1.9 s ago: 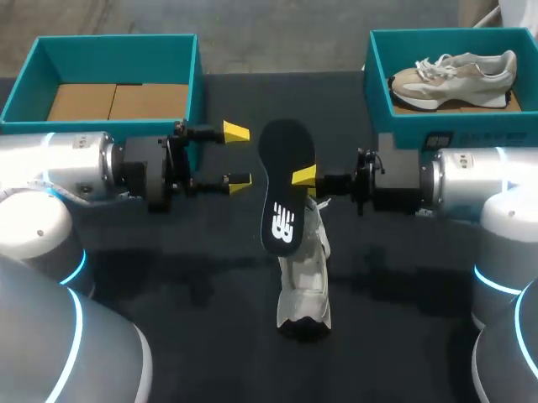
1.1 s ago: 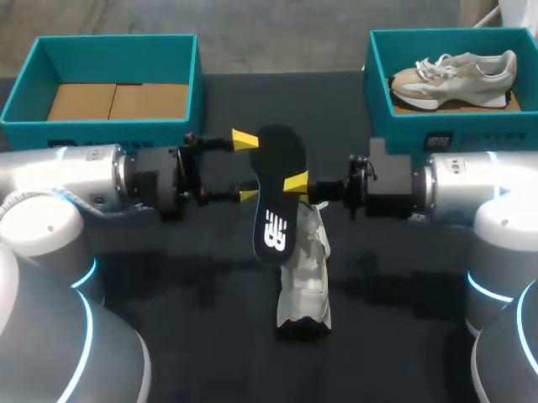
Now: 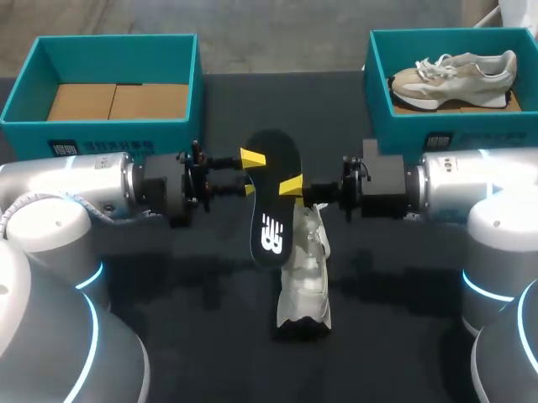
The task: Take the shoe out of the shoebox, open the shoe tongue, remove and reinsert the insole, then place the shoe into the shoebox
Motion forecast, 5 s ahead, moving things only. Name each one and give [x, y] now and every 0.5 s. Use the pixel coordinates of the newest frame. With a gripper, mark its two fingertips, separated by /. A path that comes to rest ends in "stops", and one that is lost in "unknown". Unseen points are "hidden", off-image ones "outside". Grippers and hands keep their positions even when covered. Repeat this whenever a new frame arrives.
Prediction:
black insole with white logo: [273, 197] [274, 198] [274, 198] [274, 198] [270, 201] [262, 207] [254, 213] [240, 221] [230, 233] [226, 252] [225, 273]
robot's left gripper: [264, 162]/[266, 178] [269, 166]/[270, 177] [271, 167]/[271, 174] [270, 166]/[271, 173] [272, 168]/[272, 171] [272, 170]/[272, 172] [257, 182]/[257, 185] [242, 195]/[242, 199] [243, 200]/[242, 203] [239, 228]/[238, 232] [237, 236]/[236, 240]
robot's right gripper: [280, 191]/[280, 192] [280, 192]/[280, 193] [280, 192]/[280, 193] [280, 192]/[280, 193] [280, 192]/[280, 193] [281, 187]/[283, 199] [298, 184]/[308, 210] [322, 184]/[333, 206] [324, 195]/[337, 210] [350, 221]/[362, 214] [353, 229]/[364, 211]

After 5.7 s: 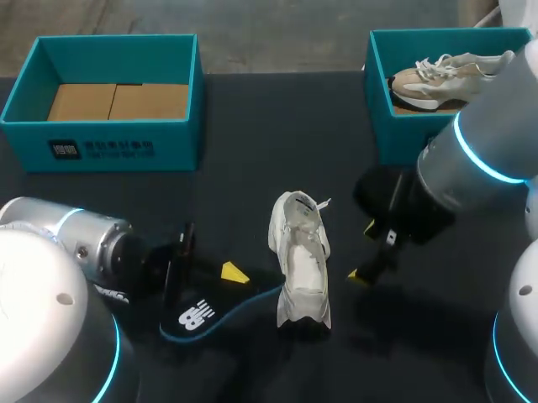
black insole with white logo: [223, 304] [232, 305] [241, 306] [250, 307] [256, 294] [259, 294] [262, 291] [266, 287] [269, 284] [271, 280] [271, 280]
robot's left gripper: [245, 284]/[245, 288] [253, 284]/[253, 288] [270, 293]/[269, 297] [272, 292]/[272, 295] [274, 283]/[274, 286] [277, 283]/[277, 287] [279, 282]/[279, 286] [281, 277]/[280, 280] [282, 275]/[282, 278] [286, 270]/[286, 274] [285, 271]/[285, 274]
robot's right gripper: [355, 278]/[369, 239] [363, 292]/[371, 246] [361, 308]/[364, 262] [355, 310]/[358, 264] [353, 313]/[353, 267] stops

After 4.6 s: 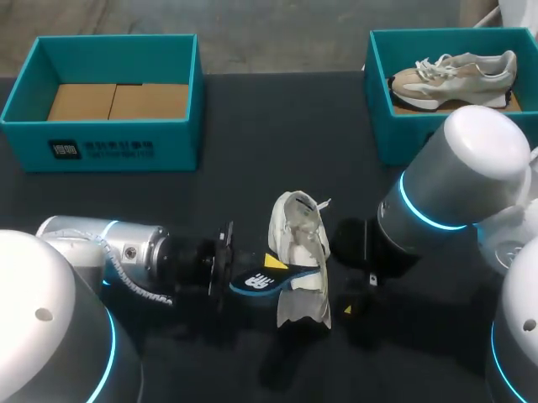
black insole with white logo: [272, 279] [271, 280] [271, 281] [273, 283] [279, 290] [285, 297] [290, 299] [294, 301] [297, 300] stops
robot's left gripper: [287, 271]/[287, 274] [285, 271]/[285, 274] [286, 273]/[286, 277] [290, 276]/[289, 279] [294, 283]/[294, 286] [298, 285]/[297, 288] [301, 290]/[301, 293] [302, 287]/[302, 291] stops

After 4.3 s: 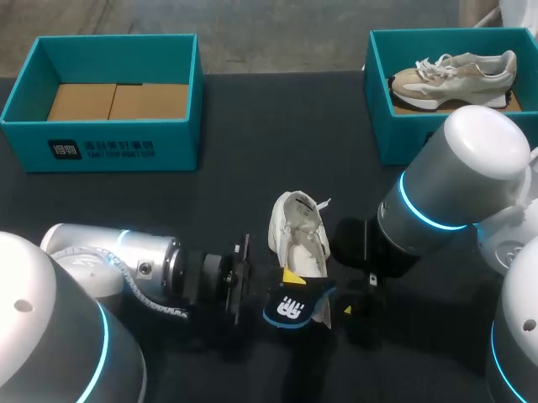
black insole with white logo: [298, 298] [298, 297] [298, 295] [299, 293] [299, 288] [302, 284] [305, 278] [306, 278] [307, 281] [305, 284] [306, 290]
robot's left gripper: [305, 286]/[304, 289] [302, 285]/[302, 289] [302, 283]/[302, 286] [301, 280]/[301, 283] [302, 277]/[302, 280] [303, 275]/[302, 279] [304, 272]/[303, 275] [303, 273]/[303, 275] [304, 275]/[304, 278] stops

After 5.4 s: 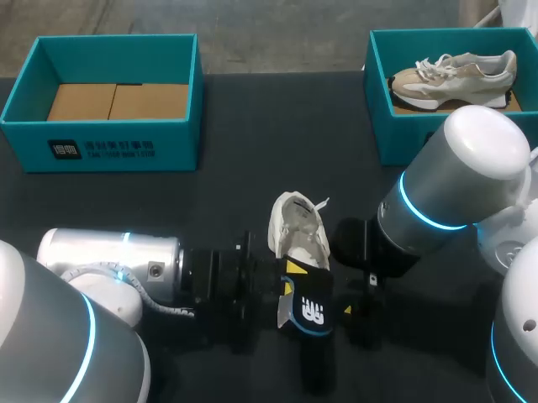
black insole with white logo: [307, 291] [308, 288] [308, 281] [306, 275] [304, 271] [305, 281] [308, 277] [305, 268] [304, 265] [306, 269] [306, 270]

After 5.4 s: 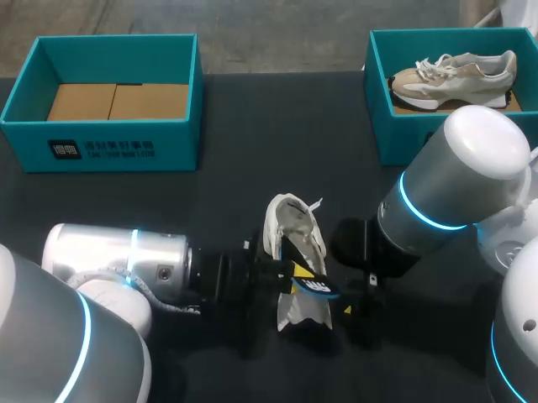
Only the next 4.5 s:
robot's left gripper: [312, 278]/[312, 281] [307, 273]/[306, 276] [309, 273]/[308, 280] [309, 269]/[307, 283] [306, 270]/[305, 282] [304, 275]/[303, 278] [297, 272]/[297, 275] [302, 275]/[302, 278] [304, 276]/[303, 283] [308, 275]/[307, 285]

